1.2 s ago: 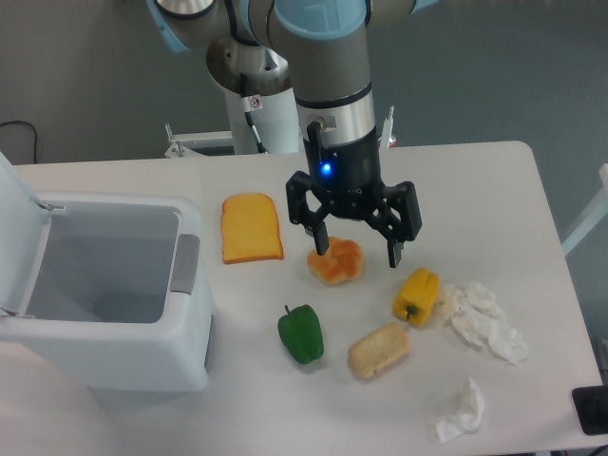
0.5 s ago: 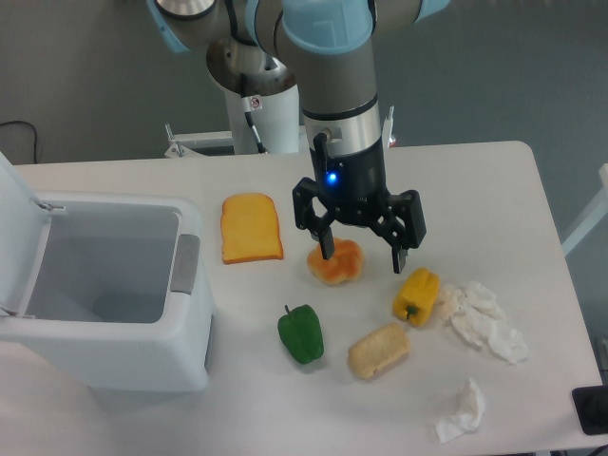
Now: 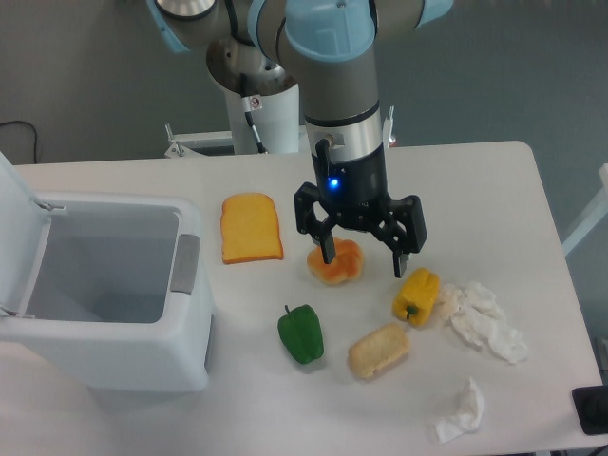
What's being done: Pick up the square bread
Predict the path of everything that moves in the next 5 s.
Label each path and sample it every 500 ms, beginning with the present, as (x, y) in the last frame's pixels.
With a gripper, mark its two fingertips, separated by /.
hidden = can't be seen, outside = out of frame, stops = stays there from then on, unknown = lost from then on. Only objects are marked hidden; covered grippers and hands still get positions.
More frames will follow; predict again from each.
gripper: (397, 273)/(332, 260) (394, 276)/(330, 263) (399, 303)/(337, 287) (431, 313)/(372, 294) (446, 325)/(391, 300) (452, 340)/(404, 307) (420, 352)/(377, 317) (416, 358)/(374, 323) (417, 358)/(379, 321) (409, 363)/(373, 325) (405, 364)/(369, 326)

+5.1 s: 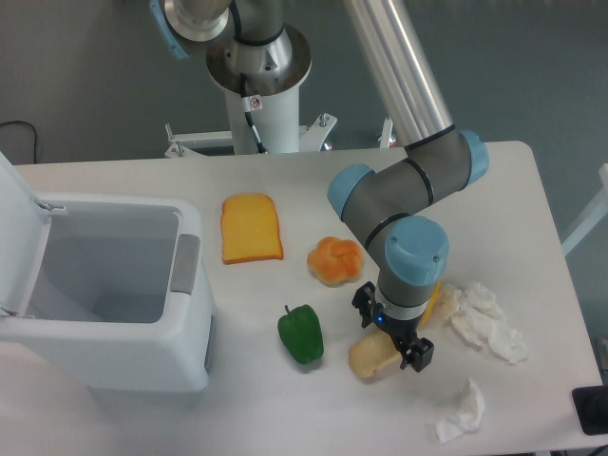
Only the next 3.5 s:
pale rectangular bread: (379, 351) (378, 351) (378, 353) (385, 353) (393, 332) (396, 287) (408, 256) (408, 245)
gripper: (405, 364)/(369, 326) (398, 362)/(366, 328) (388, 353)/(376, 340) (395, 353)/(386, 342) (408, 330)/(397, 320) (411, 277)/(400, 266) (423, 252)/(411, 241) (423, 241)/(411, 230)

